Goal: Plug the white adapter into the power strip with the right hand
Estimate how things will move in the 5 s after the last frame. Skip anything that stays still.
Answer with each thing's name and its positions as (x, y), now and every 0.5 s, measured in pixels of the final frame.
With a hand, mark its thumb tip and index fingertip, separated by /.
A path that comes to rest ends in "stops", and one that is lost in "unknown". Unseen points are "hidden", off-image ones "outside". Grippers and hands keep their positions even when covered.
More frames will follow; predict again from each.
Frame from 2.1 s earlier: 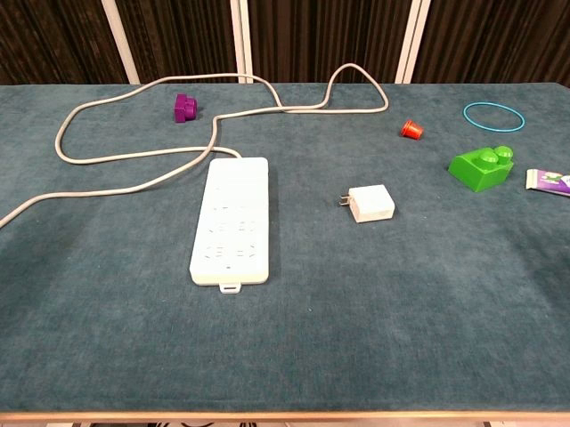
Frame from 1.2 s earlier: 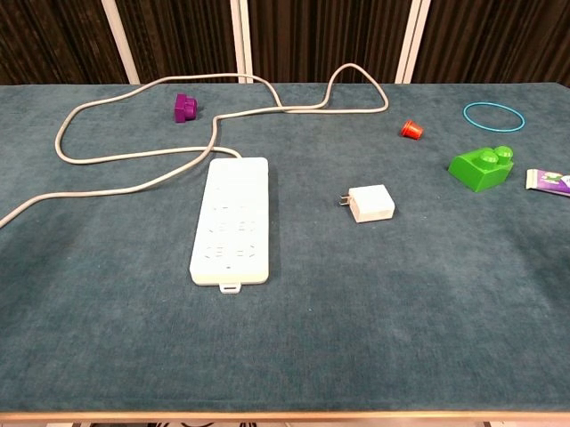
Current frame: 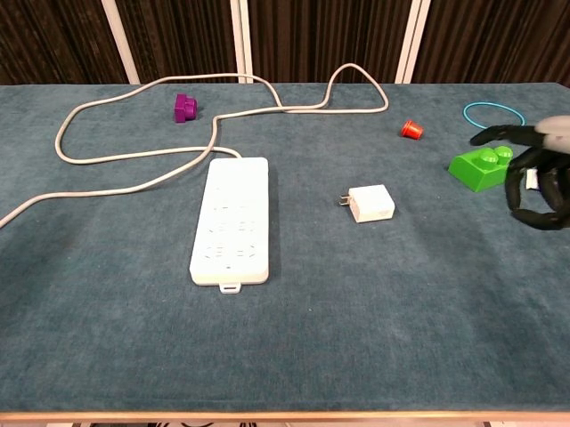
white adapter: (370, 204) (370, 204) (370, 204) (370, 204) (370, 204) (371, 204) (373, 206) (378, 210) stops
right robot hand: (514, 213)/(472, 142) (415, 234)/(384, 173) (395, 240)/(366, 184) (400, 241)/(372, 193) (403, 241)/(375, 194) (405, 250)/(374, 200) (413, 258)/(381, 211) (438, 275)/(408, 242) (457, 263)/(426, 230) (467, 237)/(438, 203) (457, 230)/(429, 196)

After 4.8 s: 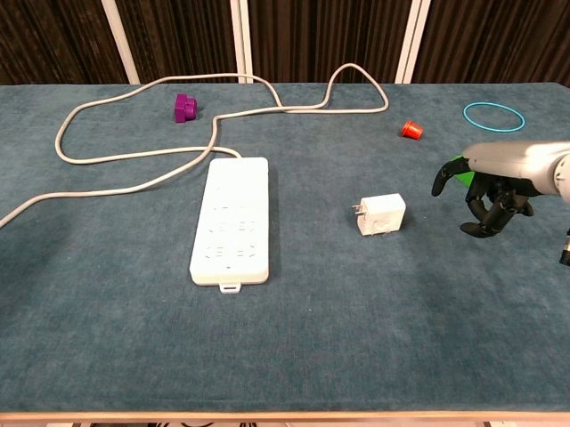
white adapter: (380, 214) (380, 214) (380, 214) (379, 214) (373, 213) (354, 213) stops
right robot hand: (462, 227)/(435, 194) (448, 234)/(421, 200) (440, 238)/(412, 205) (431, 239)/(403, 206) (423, 238)/(395, 206) (404, 233)/(375, 197) (399, 194)/(372, 147) (383, 203)/(360, 156) (368, 216)/(348, 172) (361, 215)/(346, 181) (353, 219)/(341, 189)

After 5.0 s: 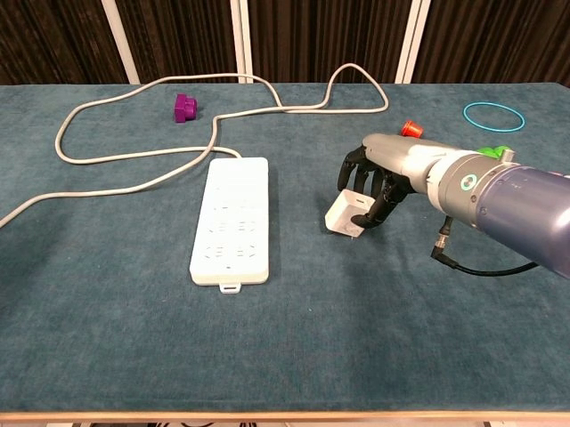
white adapter: (352, 213) (351, 213) (349, 215) (340, 206) (333, 185) (308, 168) (283, 157) (268, 154) (255, 153) (257, 157) (260, 159)
right robot hand: (353, 219)/(341, 189) (352, 221)/(343, 192) (345, 224)/(340, 197) (336, 213)/(333, 188) (330, 192)/(321, 169) (303, 174)/(292, 150) (279, 165)/(265, 141) (264, 161)/(251, 137) (250, 160)/(240, 136) (254, 164)/(242, 139) (256, 166)/(244, 141)

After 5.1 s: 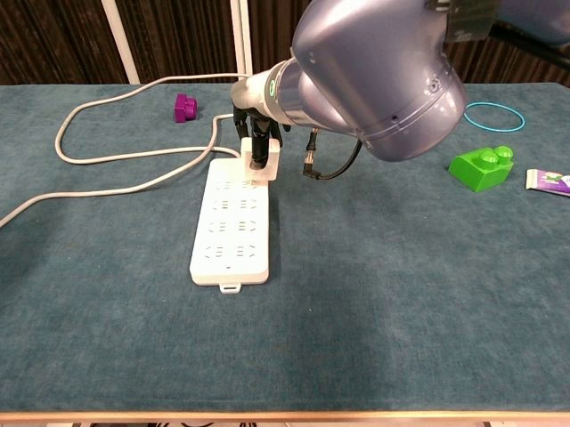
white adapter: (260, 159) (256, 165) (258, 163) (256, 167) (248, 170) (243, 171) (239, 172) (238, 173) (241, 174) stops
right robot hand: (256, 166)/(245, 141) (253, 172)/(241, 146) (254, 170)/(242, 145) (252, 174)/(241, 148) (244, 179)/(232, 151) (240, 182)/(227, 154) (236, 185)/(224, 154) (234, 187)/(223, 155) (237, 190)/(226, 156) (239, 192)/(227, 157) (243, 196)/(225, 152)

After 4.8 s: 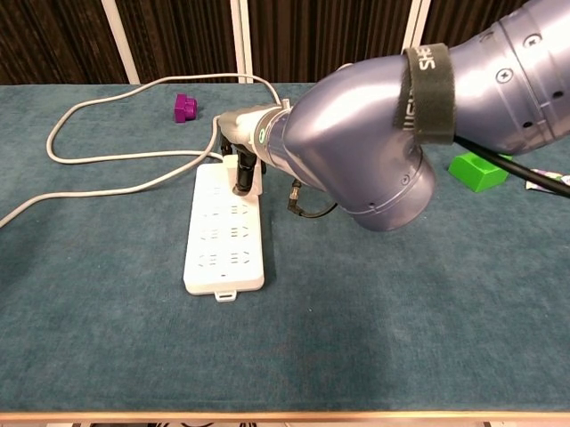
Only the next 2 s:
right robot hand: (240, 192)/(228, 157) (248, 203)/(221, 143) (270, 137)/(245, 68) (492, 86)/(508, 53) outside

